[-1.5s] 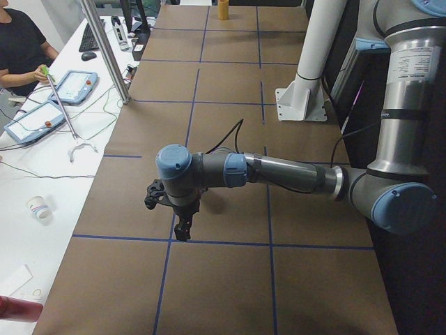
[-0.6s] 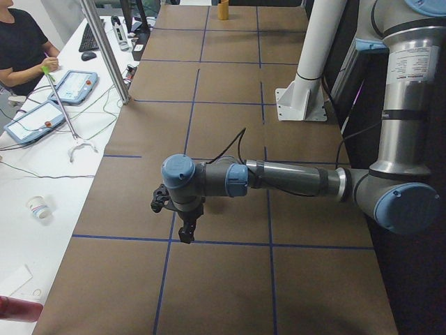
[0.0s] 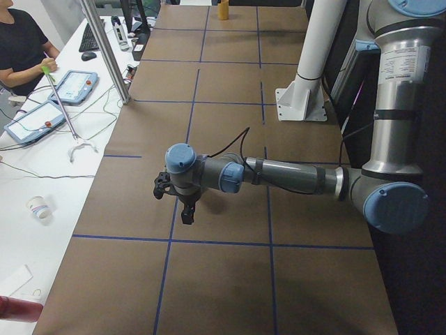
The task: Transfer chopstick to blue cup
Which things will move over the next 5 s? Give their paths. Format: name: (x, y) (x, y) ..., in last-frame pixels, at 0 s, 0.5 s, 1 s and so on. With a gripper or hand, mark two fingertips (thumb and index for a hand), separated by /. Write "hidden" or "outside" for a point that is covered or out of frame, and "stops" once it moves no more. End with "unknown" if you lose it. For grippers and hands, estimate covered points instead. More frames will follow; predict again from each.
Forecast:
blue cup: hidden hidden (199, 182) (196, 159) (193, 135) (203, 97) (207, 94) stops
human hand: (49, 60)/(56, 63) (68, 55)/(74, 58) (85, 51)/(91, 53) (86, 52)/(92, 55) (85, 52)/(91, 54) (72, 38)/(78, 40) (46, 21)/(50, 19) (27, 10)/(30, 4) (25, 10)/(29, 3) (23, 8)/(28, 2) (22, 7)/(28, 1)
robot's left gripper: (192, 221)/(197, 198) (194, 199)/(197, 179) (195, 197)/(199, 178) (195, 191)/(196, 183) (192, 140)/(192, 139) (205, 101)/(205, 100) (210, 93)/(210, 92) (211, 97)/(211, 97) (210, 98)/(209, 92) (203, 93)/(201, 79) (201, 94)/(199, 80)
robot's right gripper: (220, 3)/outside (220, 4)/outside (220, 5)/(219, 0) (220, 5)/(219, 1) (220, 5)/(219, 1) (220, 6)/(219, 2) (220, 7)/(218, 3) (219, 7)/(218, 3) (219, 7)/(218, 3) (220, 1)/outside outside

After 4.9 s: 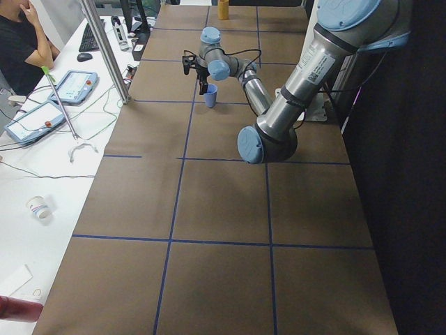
robot's left gripper: (201, 94)/(199, 80) (201, 95)/(199, 80) (201, 95)/(199, 81) (201, 95)/(199, 81) (202, 96)/(199, 82) (202, 96)/(199, 81) (202, 95)/(199, 81) (202, 96)/(199, 82) (201, 96)/(199, 81) (199, 103)/(197, 89) (197, 109)/(195, 95)
robot's right gripper: outside outside outside outside outside outside outside outside outside (187, 7)/(187, 7) (191, 35)/(191, 35)

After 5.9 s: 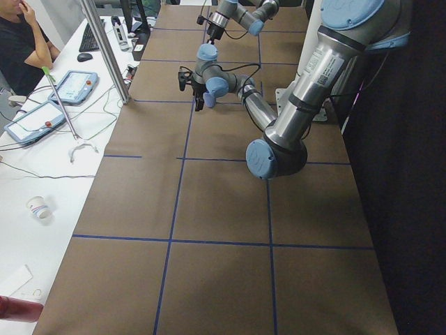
human hand: (19, 6)/(21, 1) (22, 6)/(23, 1) (24, 6)/(25, 2) (29, 8)/(32, 5) (32, 44)/(36, 46) (41, 60)/(46, 63) (50, 70)/(55, 73) (50, 70)/(56, 73) (51, 70)/(57, 73) (51, 69)/(56, 72) (48, 68)/(53, 71)
robot's left gripper: (197, 111)/(195, 96) (197, 111)/(195, 96) (195, 119)/(193, 104) (187, 150)/(188, 133) (166, 196)/(175, 176) (163, 241)/(175, 217) (171, 246)/(181, 221) (177, 248)/(185, 223) (182, 245)/(188, 219) (186, 251)/(193, 225) (188, 249)/(194, 223)
robot's right gripper: (202, 62)/(202, 62) (205, 72)/(206, 71) (206, 59)/(207, 57) (203, 24)/(202, 21) (203, 5)/(201, 0) (210, 3)/outside (215, 5)/outside (219, 5)/(216, 0) (220, 4)/outside (221, 1)/outside (221, 0)/outside

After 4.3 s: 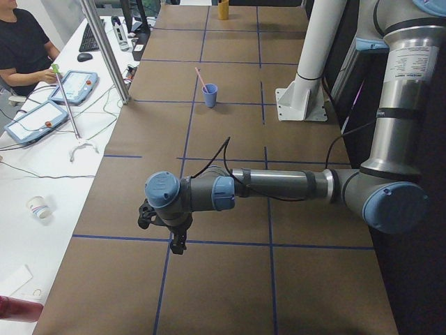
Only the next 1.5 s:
robot's left gripper: (184, 248)/(190, 222) (189, 252)/(195, 226) (184, 240)/(191, 215) (182, 238)/(190, 213)

